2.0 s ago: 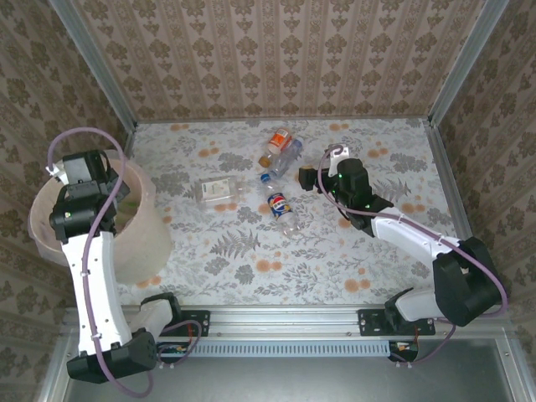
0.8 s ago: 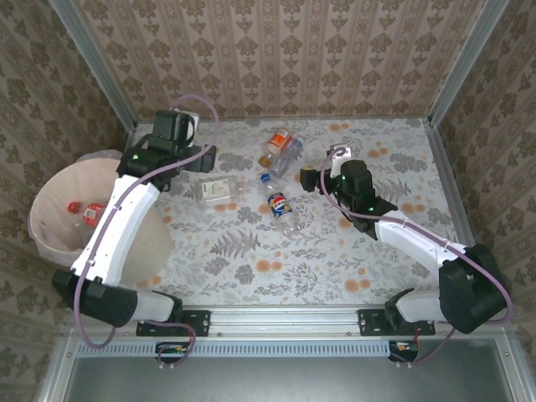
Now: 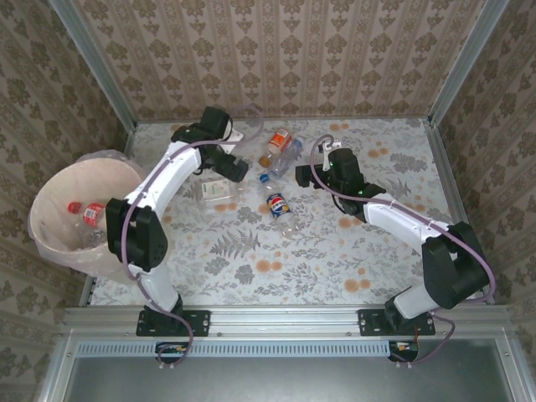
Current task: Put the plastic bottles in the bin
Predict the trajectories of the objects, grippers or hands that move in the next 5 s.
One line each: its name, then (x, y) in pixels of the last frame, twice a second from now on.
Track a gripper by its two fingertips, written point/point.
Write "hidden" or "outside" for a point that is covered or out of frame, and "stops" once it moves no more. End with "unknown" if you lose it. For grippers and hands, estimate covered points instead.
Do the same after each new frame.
square clear bottle with white label: (219, 190) (219, 190) (219, 190) (216, 189) (202, 155) (173, 127) (108, 127) (88, 179) (94, 187) (102, 192) (106, 197)
robot's left gripper: (213, 158)/(239, 173) (219, 177)/(233, 198) (219, 180)/(228, 202) (217, 183)/(227, 197) (200, 138)/(221, 148) (163, 129)/(190, 130) (88, 140)/(118, 127) (69, 182)/(83, 160) (71, 191)/(82, 157) (82, 170)/(96, 140) (85, 191)/(97, 159)

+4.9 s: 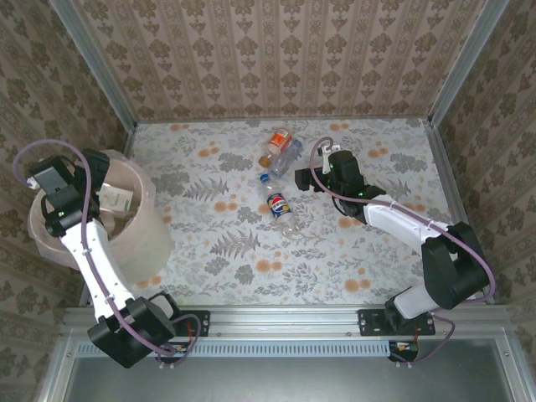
clear unlabelled bottle: (286, 157) (286, 157) (286, 158) (284, 159) (285, 158) (288, 153) (292, 147) (280, 149) (274, 151) (253, 159) (198, 164)
robot's left gripper: (85, 189)/(97, 158) (99, 163)/(118, 135) (158, 145)/(185, 128) (151, 149)/(180, 134) (146, 148)/(176, 133) (163, 149)/(192, 136) (224, 141)/(247, 133) (268, 144)/(288, 139) (271, 140)/(283, 137) (252, 136)/(265, 132) (185, 135)/(202, 130)
robot's right gripper: (300, 171)/(328, 167) (298, 166)/(326, 163) (289, 160)/(314, 163) (279, 156)/(302, 163) (278, 168)/(295, 172) (301, 173)/(312, 174) (293, 166)/(303, 164) (275, 169)/(284, 165) (267, 176)/(279, 168) (274, 173)/(293, 158) (300, 151)/(327, 147)

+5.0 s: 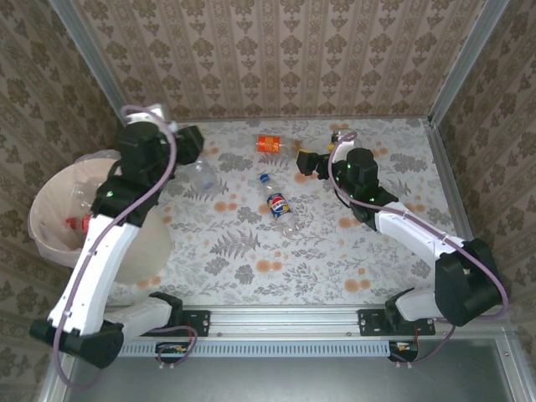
clear unlabelled bottle: (194, 164) hidden hidden hidden hidden hidden hidden (65, 218) stops
robot's left gripper: (179, 136)/(196, 131) (78, 162)/(99, 149) (50, 209)/(70, 187) (47, 220)/(74, 183) (59, 194)/(87, 163) (48, 171)/(76, 145) (56, 167)/(85, 141) (107, 142)/(138, 124) (128, 141)/(156, 126) (151, 140)/(179, 128) (195, 138)/(222, 131)
robot's right gripper: (301, 151)/(328, 147) (301, 154)/(328, 152) (300, 154)/(327, 151) (299, 152)/(326, 149) (300, 155)/(327, 152) (300, 156)/(326, 154) (298, 161)/(324, 159) (276, 193)/(302, 186) (269, 201)/(291, 193) (269, 213)/(289, 205) (279, 209)/(291, 203)

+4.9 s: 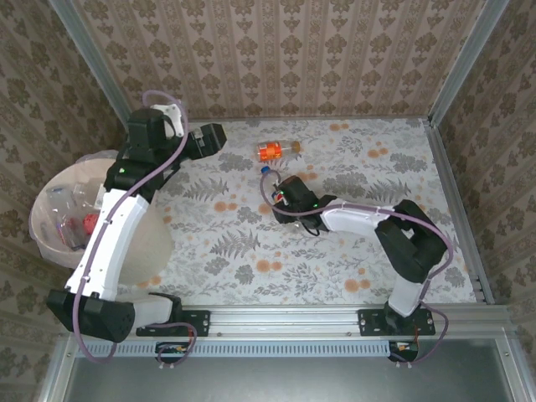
Pepsi bottle with blue cap: (281, 200) (277, 169) (265, 162) (260, 163) (250, 163) (196, 151) (163, 144) hidden hidden (101, 202) (101, 203)
robot's left gripper: (194, 138)/(222, 131) (225, 148)/(248, 146) (251, 155)/(272, 154) (256, 151)/(271, 149) (249, 149)/(263, 147) (210, 132)/(228, 131) (84, 123)/(113, 120) (58, 152)/(84, 152) (72, 177)/(98, 178) (68, 166)/(111, 165) (72, 176)/(111, 165)
robot's right gripper: (279, 209)/(291, 203) (273, 181)/(285, 176) (257, 176)/(268, 171) (253, 179)/(263, 173) (254, 177)/(276, 165) (275, 158)/(304, 149) (286, 151)/(315, 147) (289, 152)/(318, 149) stops

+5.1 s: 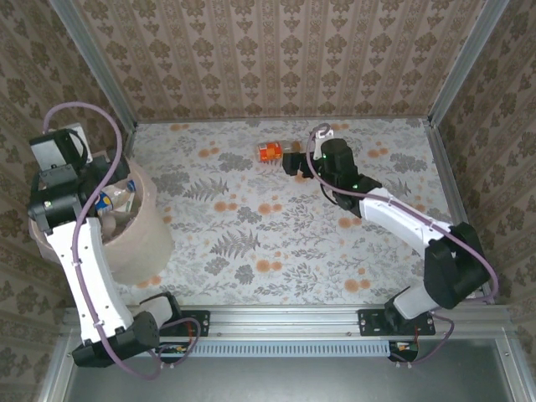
bottle with orange label: (277, 151) (277, 151) (277, 151) (277, 151) (272, 153) (268, 156) (270, 155) (289, 150) (293, 158) (286, 155) (283, 153)
robot's left gripper: (74, 171)/(114, 159) (152, 136)/(185, 129) (204, 137)/(233, 131) (207, 148)/(234, 138) (209, 160)/(233, 146) (206, 168)/(228, 153) (207, 172)/(229, 156) (215, 167)/(236, 152) (244, 156)/(261, 145) (282, 150)/(294, 147) (284, 146)/(294, 145)
robot's right gripper: (288, 154)/(317, 151) (296, 143)/(322, 141) (281, 129)/(301, 130) (271, 125)/(289, 130) (265, 153)/(285, 156) (266, 171)/(279, 167) (271, 174)/(282, 170) (292, 166)/(304, 160) (292, 182)/(304, 179) (279, 177)/(289, 174) (276, 177)/(285, 173)

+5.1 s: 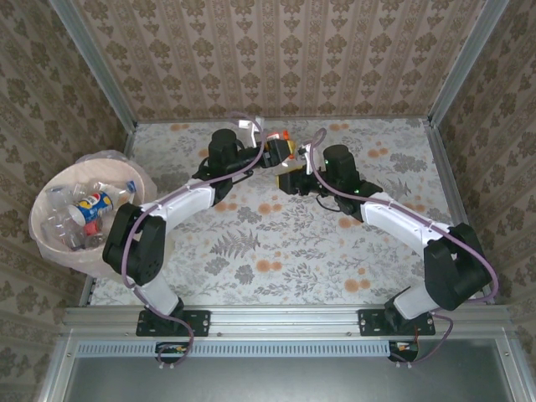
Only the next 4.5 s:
Pepsi bottle with blue cap: (99, 204) (99, 204) (99, 204) (99, 204) (99, 204) hidden hidden (92, 205) (92, 205) (86, 206)
bottle with orange label: (282, 153) (270, 157) (177, 141) (116, 166) hidden (118, 200) (118, 199) (116, 199) (117, 200) (111, 201)
robot's left gripper: (284, 146)/(293, 145) (269, 149)/(280, 148) (165, 128)/(186, 127) (97, 148)/(123, 149) (95, 178)/(118, 188) (97, 171)/(131, 189) (93, 149)/(138, 154) (174, 129)/(210, 136) (197, 153)/(228, 159) (168, 181)/(199, 184)
robot's right gripper: (276, 178)/(285, 174) (272, 179)/(291, 169) (286, 170)/(311, 160) (286, 172)/(311, 163) (285, 167)/(309, 159) (285, 168)/(309, 160) (286, 169)/(311, 161) (318, 162)/(348, 160) (365, 174)/(395, 179) (361, 190)/(389, 191)

